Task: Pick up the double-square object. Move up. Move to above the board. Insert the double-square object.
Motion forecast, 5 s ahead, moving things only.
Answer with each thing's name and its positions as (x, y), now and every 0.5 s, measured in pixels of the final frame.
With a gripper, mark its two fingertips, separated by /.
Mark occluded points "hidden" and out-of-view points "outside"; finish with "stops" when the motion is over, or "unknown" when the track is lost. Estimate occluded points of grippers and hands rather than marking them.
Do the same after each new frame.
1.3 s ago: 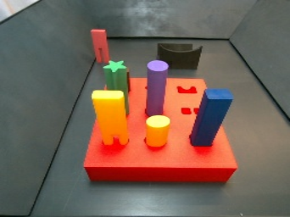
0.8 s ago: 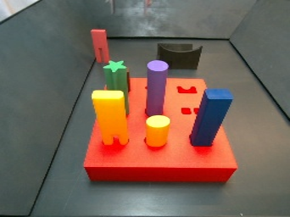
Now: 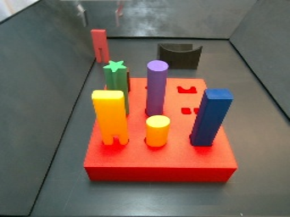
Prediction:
red two-pronged double-square peg: (100, 46) (100, 46) (96, 44) (97, 43) (97, 37) (97, 32) (102, 21) (110, 7) (113, 1) stops
gripper: (116, 27)/(88, 28) (106, 39)/(80, 40) (103, 43)/(88, 43) (104, 40)/(92, 40) (105, 39)/(93, 40) (105, 31)/(93, 32) (110, 16)/(97, 17) outside outside outside outside

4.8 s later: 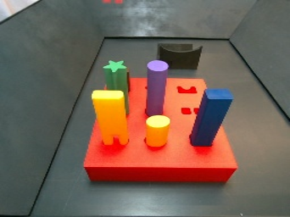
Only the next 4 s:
red two-pronged double-square peg: (113, 0) (120, 0) (131, 0) (145, 2) (168, 8) (187, 19) (197, 44) (207, 69) (203, 82)
gripper: outside outside outside outside outside (206, 6)/(179, 6) (215, 41)/(190, 41) (223, 69)/(200, 68) (215, 83)/(194, 83)

